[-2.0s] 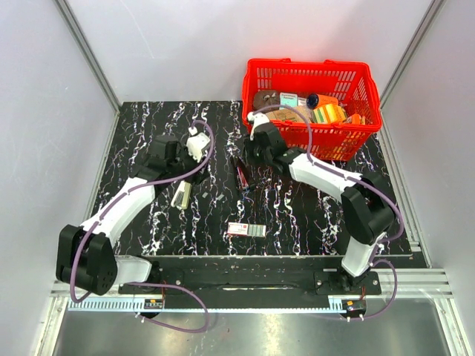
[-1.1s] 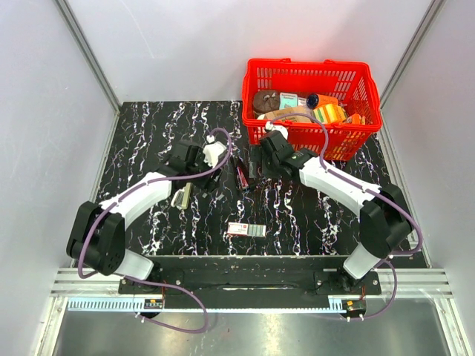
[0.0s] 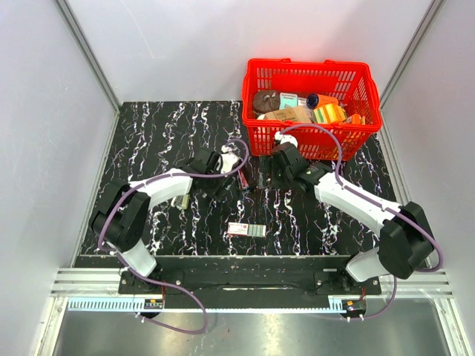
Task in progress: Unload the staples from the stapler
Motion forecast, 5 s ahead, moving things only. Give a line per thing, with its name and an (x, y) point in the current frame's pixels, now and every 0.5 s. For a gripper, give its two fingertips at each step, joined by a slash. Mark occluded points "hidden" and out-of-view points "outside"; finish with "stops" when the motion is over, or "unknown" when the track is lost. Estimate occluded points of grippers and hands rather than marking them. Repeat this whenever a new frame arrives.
longer silver staple strip: (220, 197) hidden hidden hidden hidden (226, 159) (235, 151) stops
left gripper: (218, 200)/(227, 192) (223, 202)/(229, 195) (220, 199)/(224, 196) (220, 198)/(223, 196) (221, 193)/(224, 191) (225, 161)/(227, 158) (236, 150)/(237, 148) stops
right gripper: (262, 188)/(261, 161) (262, 188)/(262, 162) (263, 188)/(263, 163) (265, 187)/(265, 164) (265, 187)/(265, 165) (262, 185)/(262, 167) (250, 172)/(245, 161) (240, 162)/(235, 155) (237, 156)/(235, 152) stops

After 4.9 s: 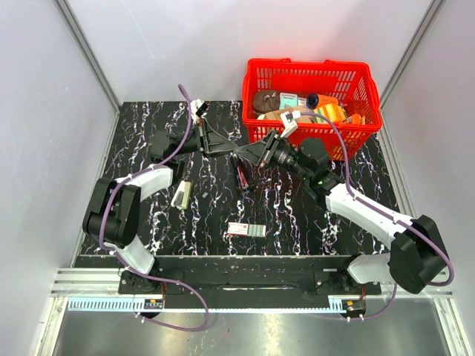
longer silver staple strip: (236, 151) (235, 151) (235, 153) (238, 161) (246, 176) hidden hidden hidden hidden hidden hidden
left gripper: (237, 149)/(238, 147) (237, 149)/(238, 146) (237, 149)/(237, 146) (236, 148)/(236, 145) (228, 162)/(230, 158) (226, 197)/(235, 193) (230, 215)/(242, 211) (230, 221)/(241, 217) (227, 227)/(239, 224) (226, 229)/(238, 225) (222, 219)/(234, 216)
right gripper: (235, 154)/(235, 151) (235, 154)/(235, 151) (234, 155)/(234, 153) (237, 163)/(237, 161) (248, 184)/(248, 182) (259, 212)/(259, 210) (268, 224)/(267, 222) (274, 224)/(273, 222) (275, 225)/(275, 223) (271, 225)/(270, 223) (269, 225)/(268, 222)

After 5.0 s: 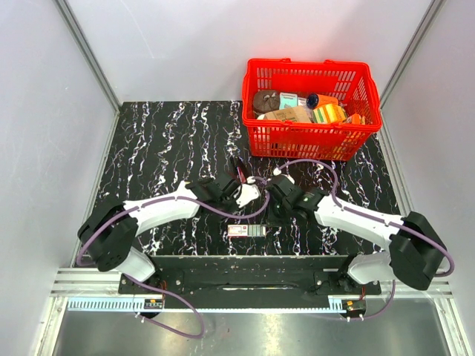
left gripper: (222, 218)/(234, 215) (228, 225)/(240, 222) (222, 226)/(233, 222) (204, 203)/(215, 195) (189, 206)/(201, 196) (189, 206)/(201, 196) (189, 207)/(202, 196) (190, 210)/(203, 198) (191, 214)/(204, 199) stops
right gripper: (269, 225)/(268, 222) (272, 226)/(271, 224) (270, 227)/(269, 225) (260, 231)/(259, 228) (251, 234)/(250, 231) stops

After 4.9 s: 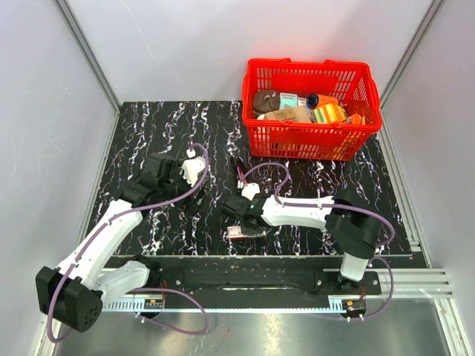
left gripper: (191, 216)/(206, 200) (191, 217)/(206, 201) (191, 217)/(206, 201) (191, 217)/(206, 201) (191, 217)/(206, 201) (191, 217)/(206, 201) (191, 217)/(206, 201) (192, 216)/(206, 201) (194, 215)/(208, 200) (202, 208)/(215, 196) (205, 199)/(214, 191)
right gripper: (249, 234)/(249, 231) (249, 234)/(249, 231) (251, 234)/(250, 231) (251, 234)/(251, 231) (252, 234)/(251, 231) (252, 233)/(251, 230) (252, 232)/(250, 228) (252, 231)/(249, 227) (252, 229)/(250, 224) (258, 212)/(254, 205) (262, 214)/(257, 205)

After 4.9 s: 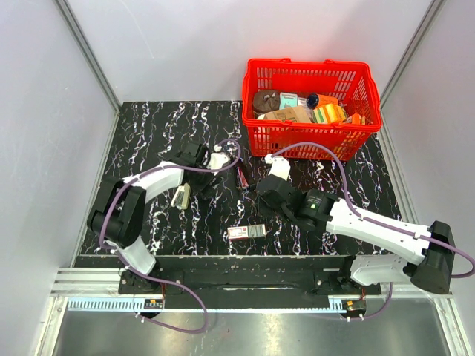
short silver staple strip: hidden hidden hidden (226, 151) (230, 148) (230, 147) (228, 149) (228, 149) (227, 150) (227, 150) (232, 171)
left gripper: (205, 200)/(215, 191) (204, 198)/(211, 192) (204, 196)/(207, 194) (216, 169)/(218, 167) (231, 147)/(232, 145) (232, 146)/(232, 144) (229, 147)/(229, 145) (229, 147)/(229, 145) (229, 147)/(229, 145) (229, 147)/(230, 145) (228, 142)/(228, 139)
right gripper: (262, 214)/(258, 205) (261, 214)/(257, 204) (260, 213)/(256, 203) (253, 204)/(248, 189) (245, 192)/(237, 175) (240, 175)/(230, 163) (233, 162)/(224, 153) (231, 156)/(225, 149) (226, 156)/(223, 151) (224, 155)/(223, 153) (231, 174)/(230, 172)

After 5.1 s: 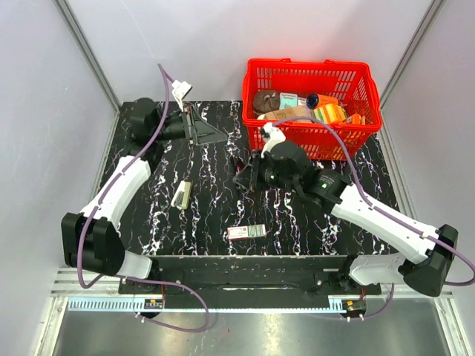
short silver staple strip: (234, 178) hidden hidden hidden hidden (256, 231) stops
left gripper: (228, 140)/(228, 136) (213, 176)/(221, 172) (210, 192)/(221, 189) (209, 194)/(221, 191) (209, 194)/(221, 191) (209, 194)/(221, 191) (208, 196)/(220, 193) (209, 210)/(219, 205) (214, 226)/(221, 222) (218, 231)/(224, 228) (218, 233)/(224, 230)
right gripper: (234, 181)/(233, 179) (260, 229)/(259, 227) (259, 234)/(257, 231) (258, 233)/(256, 231) (257, 232)/(255, 230) (258, 233)/(255, 230) (262, 222)/(258, 219) (269, 219)/(266, 216) (268, 228)/(266, 225) (266, 230)/(265, 227) (265, 230)/(263, 228)

